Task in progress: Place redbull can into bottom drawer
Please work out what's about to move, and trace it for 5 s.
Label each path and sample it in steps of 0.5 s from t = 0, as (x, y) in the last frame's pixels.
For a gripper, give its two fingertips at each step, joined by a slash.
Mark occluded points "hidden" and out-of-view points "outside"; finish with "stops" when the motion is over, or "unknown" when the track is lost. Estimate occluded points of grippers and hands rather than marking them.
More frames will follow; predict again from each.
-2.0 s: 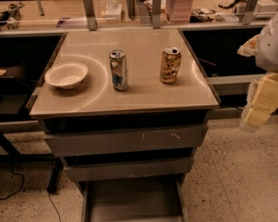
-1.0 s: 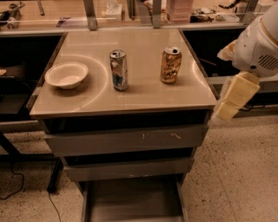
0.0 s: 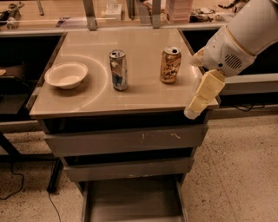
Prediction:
robot gripper with yellow fingers: (189, 116)/(190, 62) (172, 119)/(177, 66) (148, 119)/(157, 68) (148, 119)/(157, 68) (137, 113)/(148, 66) (127, 105)/(138, 61) (122, 99)/(132, 56) (118, 96)/(129, 54) (114, 91)/(123, 52) (113, 89)/(121, 54) (112, 82)/(116, 60)

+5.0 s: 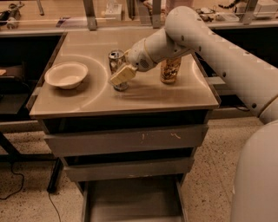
silver and blue Red Bull can: (119, 70) (118, 70) (120, 70) (125, 76) (130, 92) (135, 105) (137, 114) (139, 147) (140, 168) (139, 179) (135, 182)
robot gripper with yellow fingers: (112, 82)/(116, 60) (112, 80)/(115, 64) (114, 79)/(118, 64) (118, 85)/(122, 69) (123, 100)/(127, 84) (126, 113)/(130, 96) (127, 120)/(132, 103) (129, 153)/(133, 138) (130, 172)/(134, 158) (129, 182)/(133, 170) (126, 186)/(130, 174)

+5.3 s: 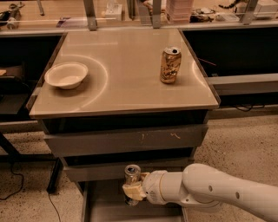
silver and blue Red Bull can: (132, 185) (131, 188) (129, 192) (129, 198) (129, 202) (128, 206) (129, 205) (131, 202) (133, 199) stops
robot gripper with yellow fingers: (123, 188)/(129, 176) (122, 191)/(127, 180) (121, 194)/(126, 184) (122, 199)/(127, 191) (121, 203)/(128, 195) (121, 207)/(127, 199) (122, 205)/(130, 199) (125, 202)/(133, 197) (128, 199)/(136, 194) stops

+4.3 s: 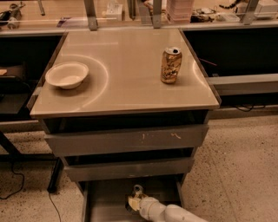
robot gripper with yellow fingers: (129, 198)/(137, 193) (129, 198)/(137, 194) (128, 199)/(138, 194) (127, 199)/(139, 195) (128, 201)/(140, 196) (129, 199)/(141, 195) (130, 198)/(142, 194) stops

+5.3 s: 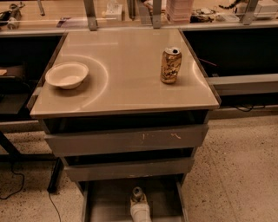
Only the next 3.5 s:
robot gripper with yellow fingers: (131, 197)/(144, 194) (124, 199)/(149, 194) (119, 201)/(155, 194) (121, 202)/(159, 195) (126, 205)/(165, 197) (137, 204)/(179, 204) (153, 199)/(197, 212) (166, 194)/(211, 215)

